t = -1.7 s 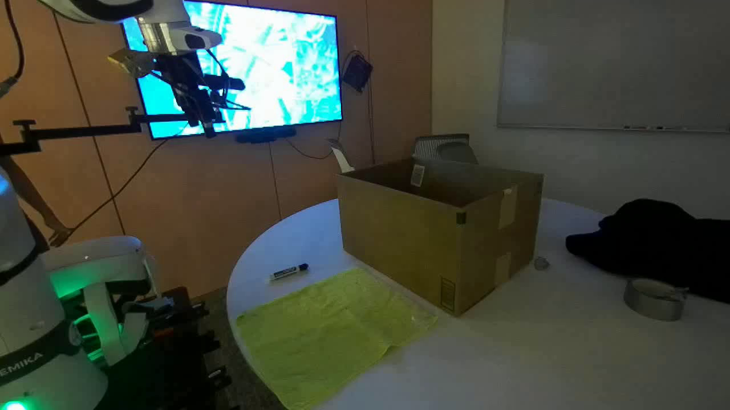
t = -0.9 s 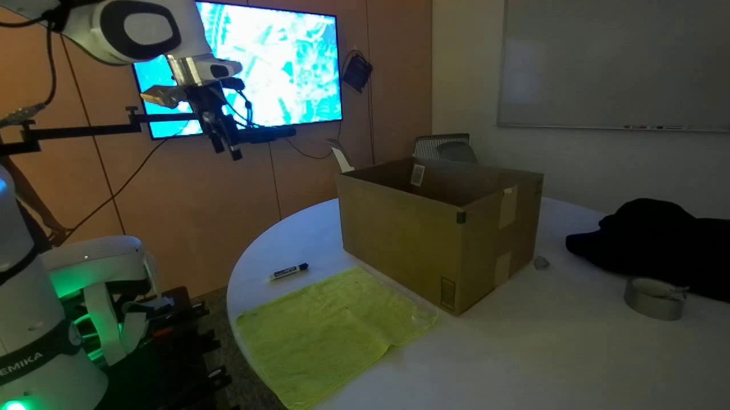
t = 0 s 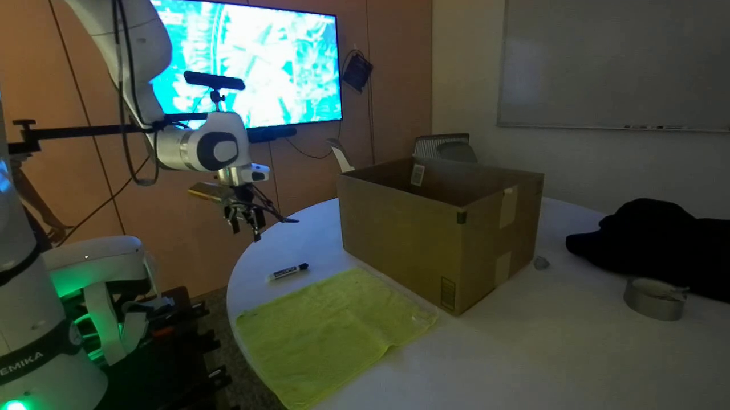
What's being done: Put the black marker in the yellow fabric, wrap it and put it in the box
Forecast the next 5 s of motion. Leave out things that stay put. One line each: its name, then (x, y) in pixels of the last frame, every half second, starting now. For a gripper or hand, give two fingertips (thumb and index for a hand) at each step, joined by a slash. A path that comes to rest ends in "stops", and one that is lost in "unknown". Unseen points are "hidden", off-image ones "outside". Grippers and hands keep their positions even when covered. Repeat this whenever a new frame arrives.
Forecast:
black marker: (287, 272) (287, 272) (287, 272) (287, 272) (287, 271) (287, 270) (286, 266) (285, 262) (297, 266) (315, 279) (320, 295)
gripper: (257, 240)/(237, 233) (280, 257)/(261, 249) (289, 261)/(271, 252) (290, 265)/(272, 256) (289, 283)/(273, 271) (287, 280)/(276, 271) (281, 273)/(278, 270) (282, 267)/(278, 264) (291, 272)/(288, 269) (317, 282)/(315, 279) (315, 301)/(314, 300)

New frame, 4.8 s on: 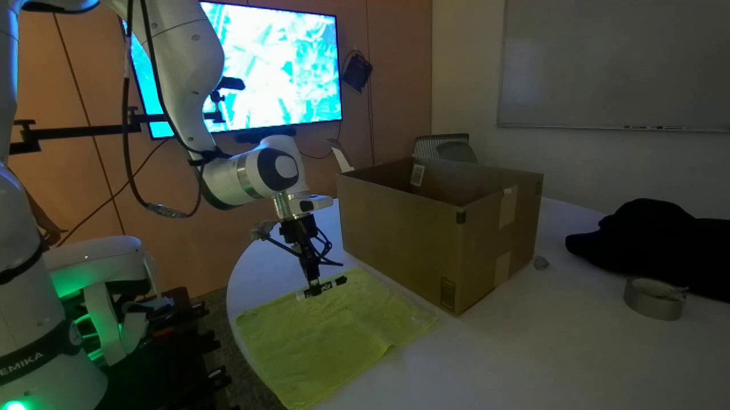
black marker: (322, 288) (318, 304) (314, 320) (314, 319) (314, 319) (314, 319) (314, 319) (307, 313) (299, 307) stops
yellow fabric: (327, 333) (327, 333) (327, 333) (327, 333) (327, 333) (327, 332) (327, 332) (320, 326) (313, 318) stops
gripper: (318, 293)/(316, 292) (311, 315)/(310, 313) (311, 322)/(308, 317) (310, 289)/(304, 284) (296, 276)/(286, 266) (292, 291)/(281, 278) (297, 297)/(284, 282) (292, 295)/(285, 285) (285, 289)/(284, 287) (284, 279)/(283, 277) (284, 281)/(282, 279)

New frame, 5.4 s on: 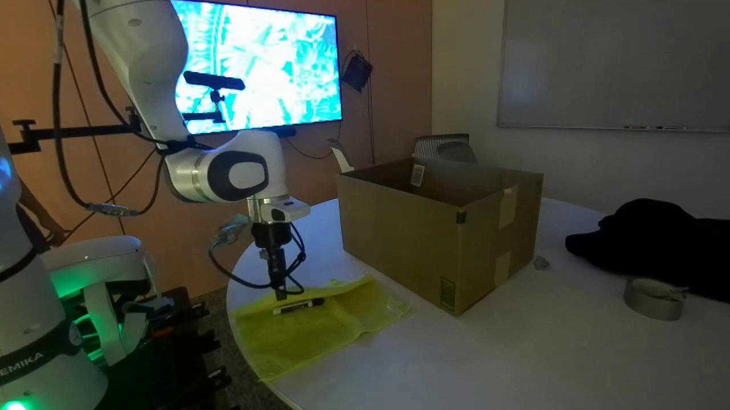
yellow fabric: (311, 323) (311, 327) (311, 327) (311, 327) (311, 327) (311, 327) (311, 329) (311, 326) (311, 314) (308, 301) (301, 296)
human hand on the right: (47, 240)/(54, 247) (46, 240)/(53, 247) (41, 237)/(48, 244) (36, 237)/(43, 244) (30, 238)/(38, 245) (25, 238)/(33, 245) (26, 239)/(34, 246) (28, 239)/(36, 246) (34, 238)/(42, 246) stops
gripper: (283, 298)/(283, 296) (277, 316)/(279, 306) (277, 321)/(281, 301) (289, 335)/(292, 310) (302, 353)/(304, 325) (309, 369)/(309, 337) (313, 370)/(312, 348) (315, 352)/(314, 341) (320, 312)/(319, 309) (308, 279)/(307, 277) (290, 281)/(286, 277)

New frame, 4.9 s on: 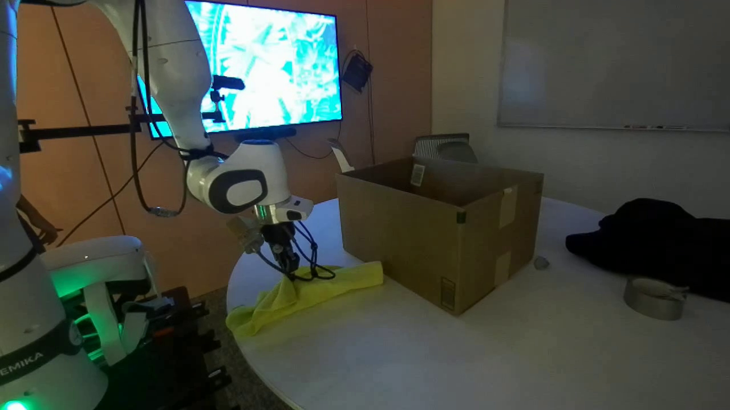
yellow fabric: (301, 296) (301, 297) (301, 297) (301, 297) (301, 298) (301, 298) (299, 287) (308, 249) (332, 172) (363, 132) (393, 155)
human hand on the right: (39, 237)/(46, 245) (40, 238)/(48, 244) (40, 239)/(50, 244) (41, 240)/(51, 244) (40, 241)/(51, 245) (40, 245)/(53, 248) (55, 245)/(72, 244) (84, 240)/(103, 237) (99, 235)/(118, 235) stops
human hand on the left: outside outside outside outside outside outside outside outside (23, 2)/(32, 5) (81, 3)/(91, 7) (91, 32)/(101, 36)
gripper: (291, 280)/(288, 277) (287, 272)/(274, 263) (294, 265)/(276, 257) (304, 279)/(286, 270) (307, 304)/(291, 292) (304, 310)/(293, 301) (301, 289)/(297, 285) (312, 245)/(308, 243) (335, 157)/(332, 157) (366, 117)/(363, 117) (398, 137)/(396, 136)

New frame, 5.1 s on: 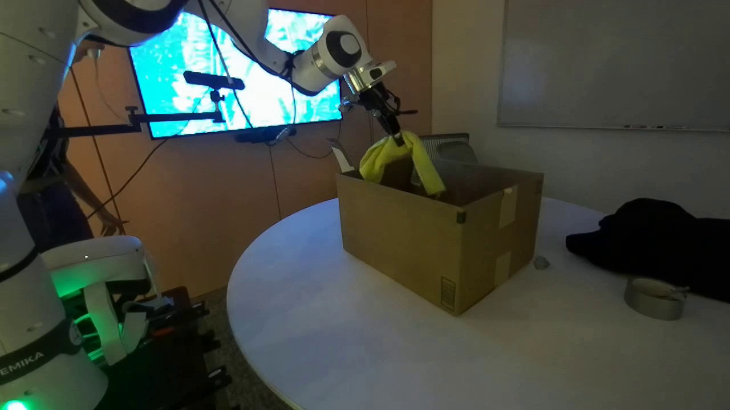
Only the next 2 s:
human hand on the right: (103, 235)/(123, 235) (101, 235)/(121, 235) (73, 241)/(90, 239) (45, 249)/(58, 249) (40, 249)/(52, 249)
gripper: (403, 144)/(400, 143) (406, 130)/(399, 130) (355, 113)/(345, 113) (302, 131)/(298, 132) (249, 162)/(252, 164)

